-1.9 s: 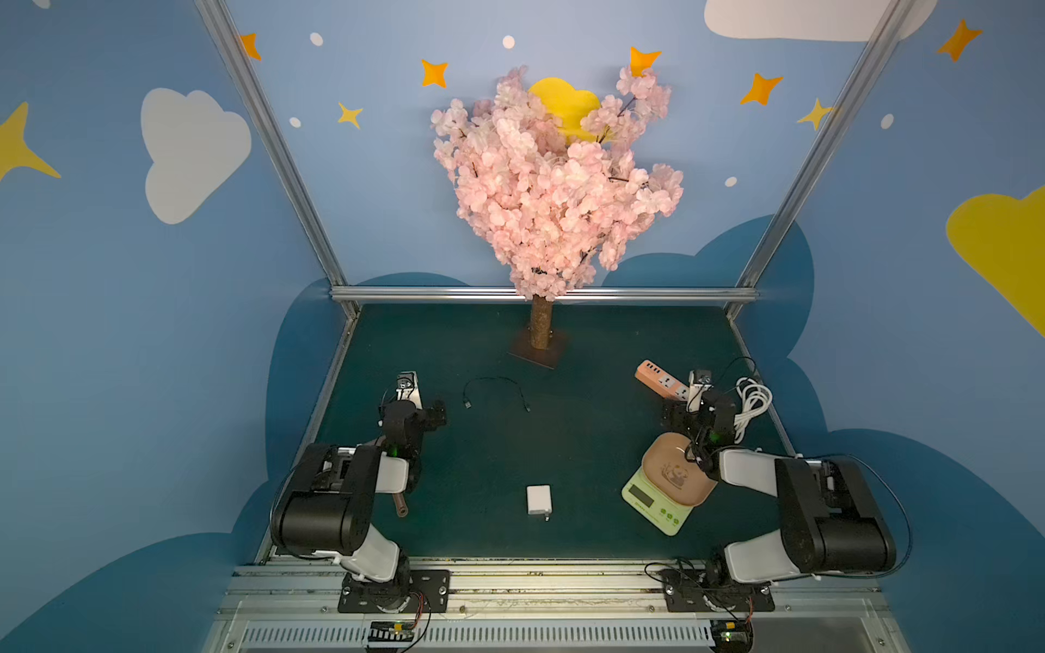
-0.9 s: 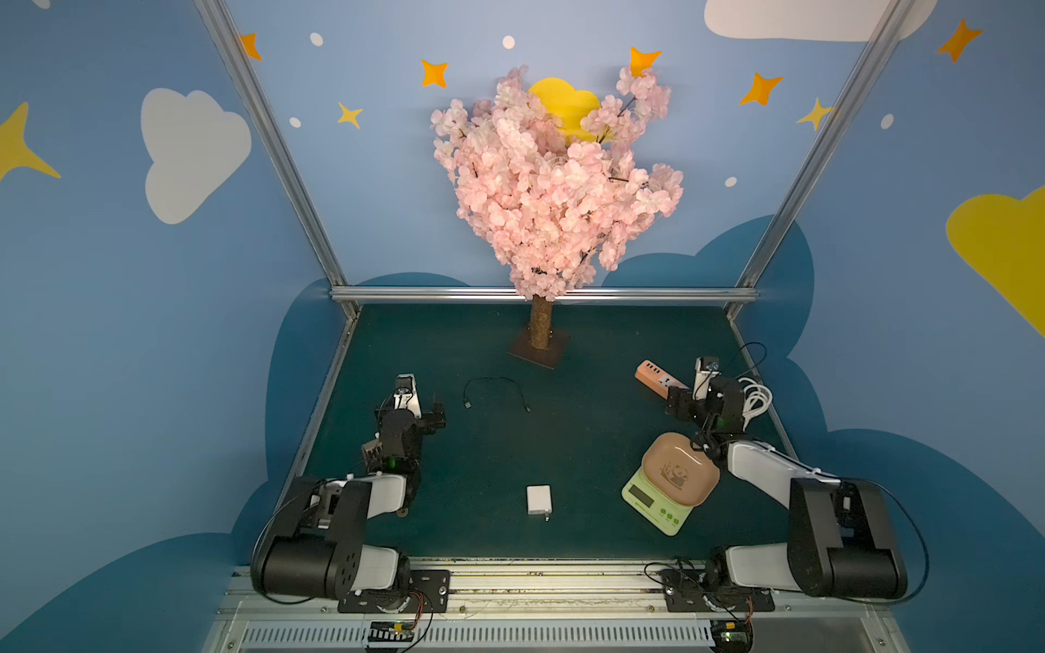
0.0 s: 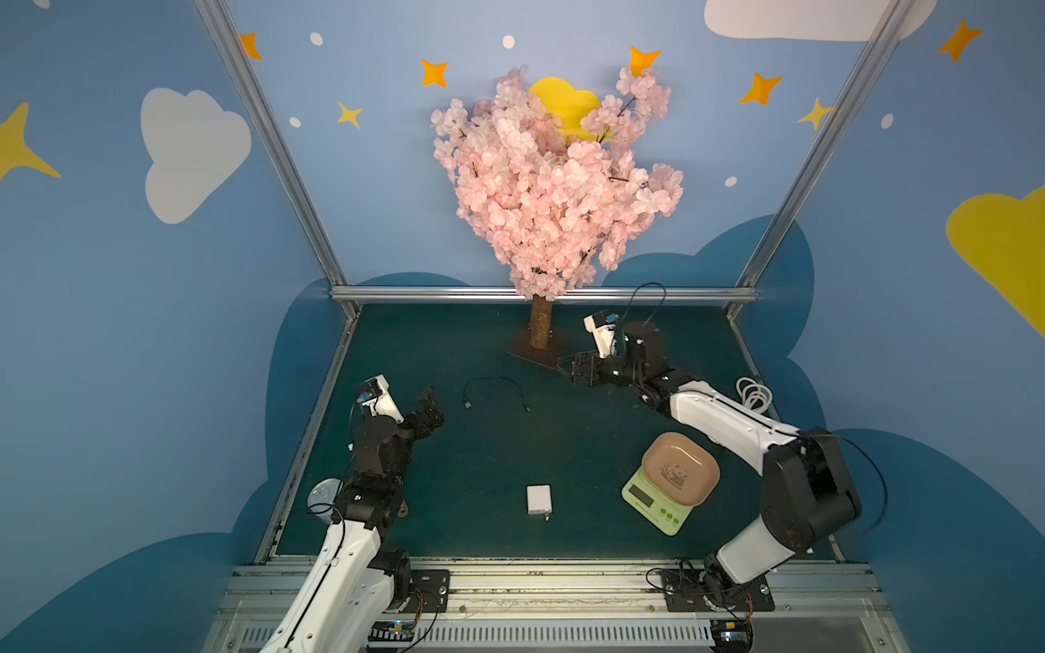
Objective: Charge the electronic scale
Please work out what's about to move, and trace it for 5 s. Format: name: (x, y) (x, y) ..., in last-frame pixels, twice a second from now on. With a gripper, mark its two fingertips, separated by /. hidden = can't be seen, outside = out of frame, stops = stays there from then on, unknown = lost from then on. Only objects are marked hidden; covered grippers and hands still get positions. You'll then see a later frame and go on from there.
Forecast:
black USB cable: (498, 384) (498, 384) (498, 384) (514, 382) (578, 418) (576, 420) (574, 421) (572, 418) (573, 429) (581, 431) (583, 424)
left gripper: (428, 387)/(433, 389) (439, 390)/(443, 393) (444, 392)/(449, 395) (446, 392)/(451, 395) (452, 389)/(457, 392) (456, 391)/(460, 394) (460, 390)/(463, 394) (464, 390)/(467, 393) (508, 379)/(511, 387) (554, 379)/(552, 392) (567, 386)/(567, 391)
right gripper: (555, 371)/(560, 358) (527, 388)/(537, 379) (521, 398)/(529, 392) (532, 402)/(537, 400) (589, 436)/(594, 434) (568, 422)/(573, 420) (554, 412)/(559, 410) (552, 406)/(557, 405) (565, 402)/(567, 397) (580, 406)/(581, 402) (582, 404)/(584, 396)

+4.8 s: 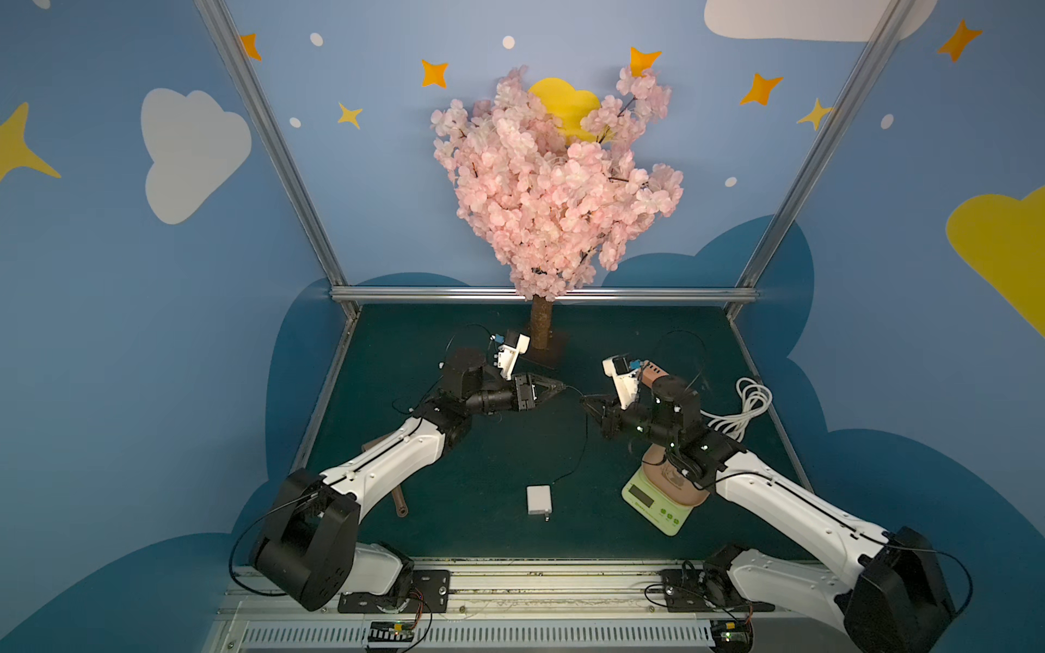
black USB cable: (583, 426) (584, 420) (588, 425) (599, 436) (605, 433) (608, 430) (611, 425) stops
left gripper: (567, 385)/(567, 390) (569, 388)/(569, 392) (574, 397)/(574, 401) (584, 410)/(584, 414) (587, 411)/(587, 418) (579, 413)/(578, 424) (563, 425)/(564, 437) (545, 469)/(560, 475) (530, 504)/(556, 506) (529, 504)/(552, 506) (526, 495)/(544, 498)
right gripper: (581, 403)/(583, 397) (582, 406)/(585, 395) (582, 412)/(586, 397) (583, 418)/(585, 406) (587, 417)/(587, 409) (589, 411)/(589, 405) (592, 402)/(592, 397) stops

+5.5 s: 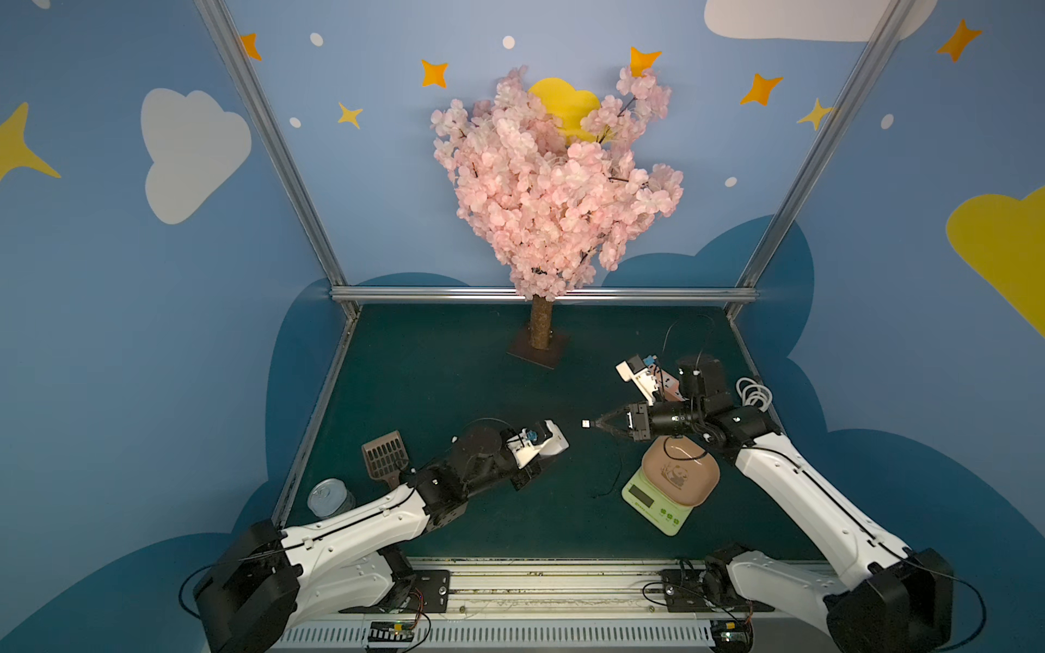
black USB cable: (616, 449) (615, 463) (609, 467) (606, 467) (604, 467) (604, 466) (604, 466) (605, 465) (606, 465) (605, 460) (604, 450)
right gripper: (594, 426)/(594, 421) (590, 441)/(590, 436) (582, 448)/(582, 443) (577, 448)/(577, 443) (573, 446)/(573, 441) (572, 445)/(572, 440) (571, 444)/(571, 439) (569, 443)/(569, 439) (569, 442)/(569, 437) (571, 439)/(571, 431) (588, 415)/(588, 405)

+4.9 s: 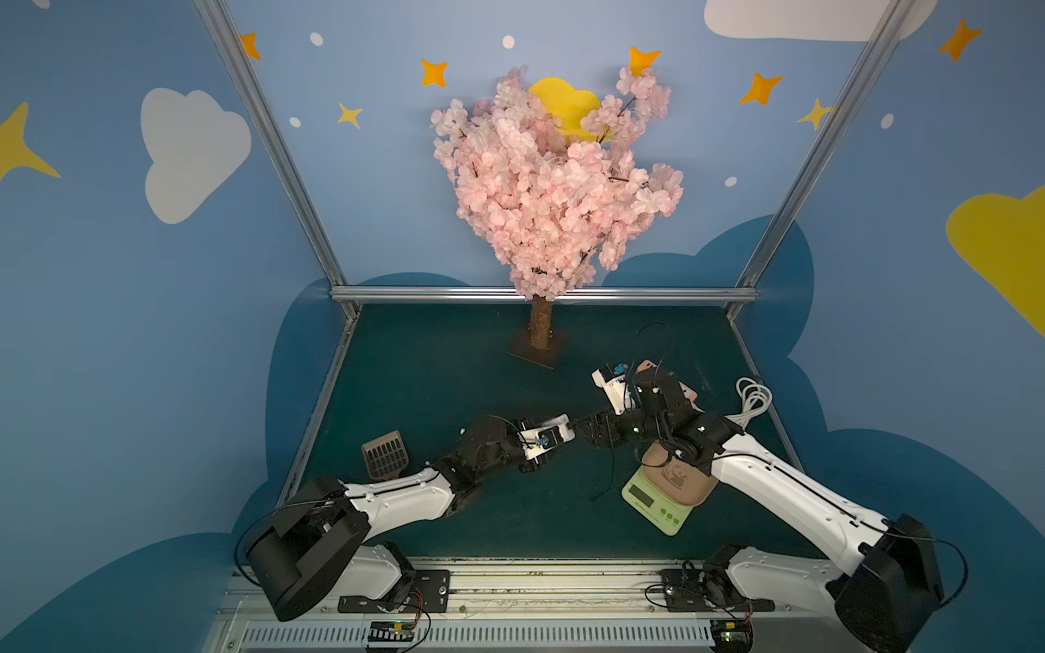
black USB cable: (604, 451) (604, 448) (603, 446) (603, 444) (603, 444) (604, 444) (604, 441) (602, 445) (611, 437) (642, 422) (667, 433)
white charger adapter: (555, 428) (554, 426) (555, 426) (555, 426) (555, 428) (557, 428) (560, 425) (563, 423) (585, 416) (637, 402) (663, 405)
orange power strip with white cord: (666, 385) (666, 386) (665, 386) (663, 391) (657, 413) stops
right gripper: (575, 434)/(575, 423) (617, 384)/(618, 376) (637, 372)/(642, 366) (648, 367)/(656, 364) (621, 389)/(629, 389) (593, 387)/(597, 373) (573, 428)/(572, 410) (570, 433)/(567, 414) (586, 427)/(584, 408) (633, 411)/(638, 396) (657, 411)/(668, 401)

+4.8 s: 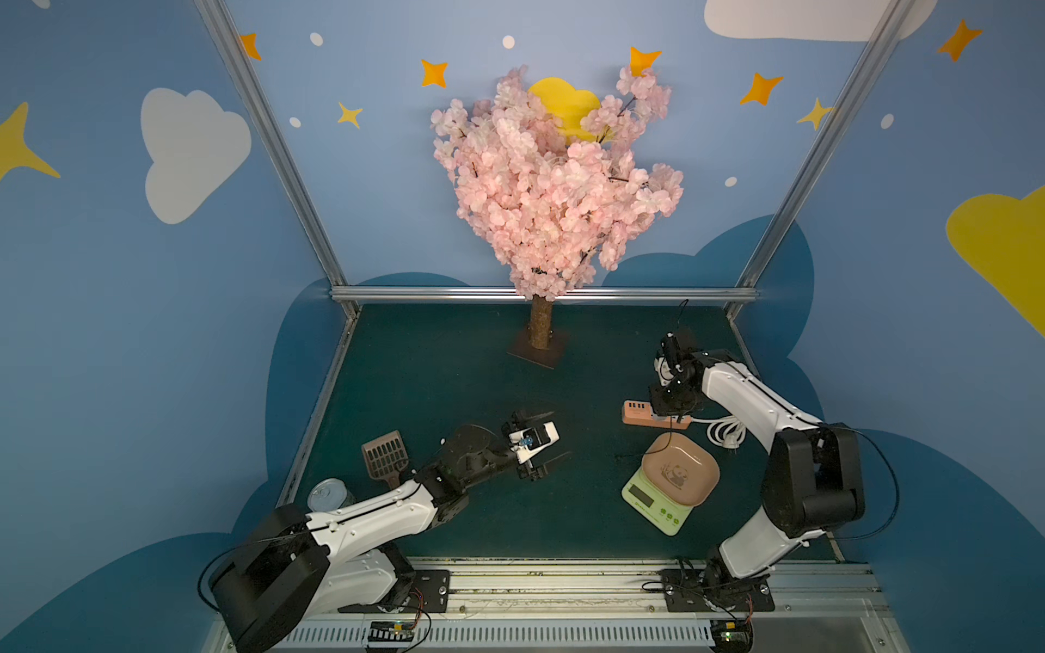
black USB cable: (665, 433) (669, 432) (669, 431) (669, 431) (671, 433) (671, 434) (661, 430) (644, 420) stops
white charger adapter: (661, 403) (664, 408) (663, 407) (663, 406) (664, 408) (664, 408) (651, 402) (628, 392) stops
orange power strip with white cord: (656, 415) (656, 415) (656, 415) (656, 415) (656, 415) (656, 415) (644, 409) (622, 400) stops
right gripper: (655, 410)/(666, 400) (659, 413)/(671, 403) (658, 412)/(670, 402) (658, 411)/(669, 402) (659, 412)/(671, 403) (659, 413)/(670, 403) (646, 407)/(658, 398) (622, 396)/(635, 389) stops

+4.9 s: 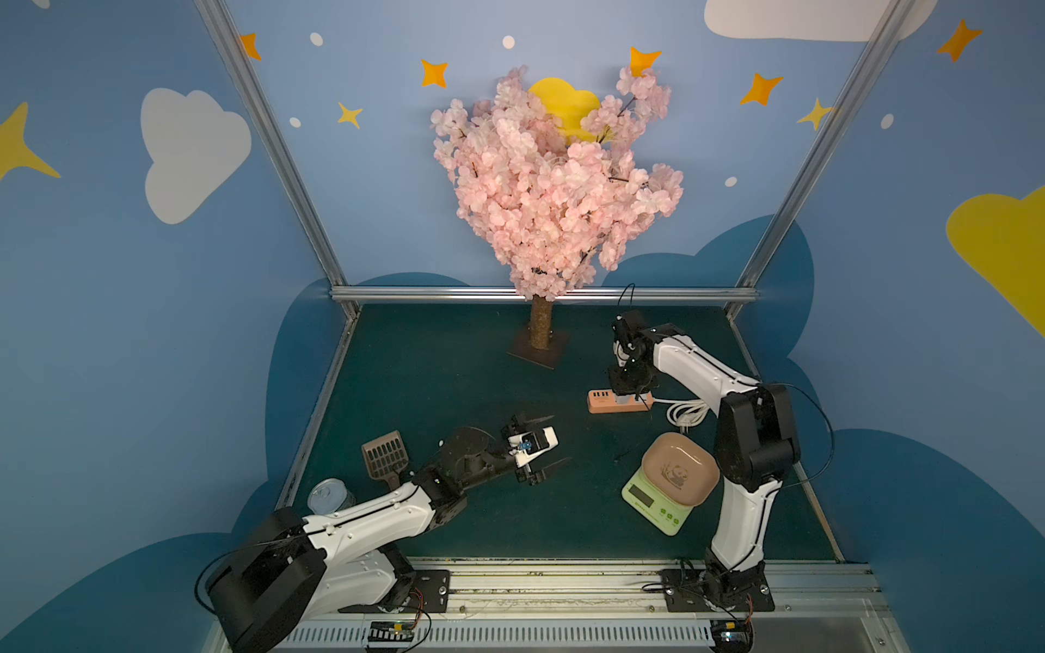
left gripper: (554, 416)/(572, 459) (554, 417)/(572, 460) (554, 418)/(572, 460) (554, 422)/(572, 460) (555, 425)/(573, 460) (581, 434)/(597, 457) (608, 446)/(618, 454) (585, 444)/(588, 447) (594, 441)/(596, 444) (601, 438)/(603, 442) (602, 438)/(603, 441)
right gripper: (614, 393)/(629, 387) (615, 395)/(631, 388) (616, 395)/(633, 389) (621, 402)/(633, 389) (627, 408)/(632, 390) (630, 420)/(633, 404) (631, 424)/(633, 415) (625, 415)/(627, 410) stops

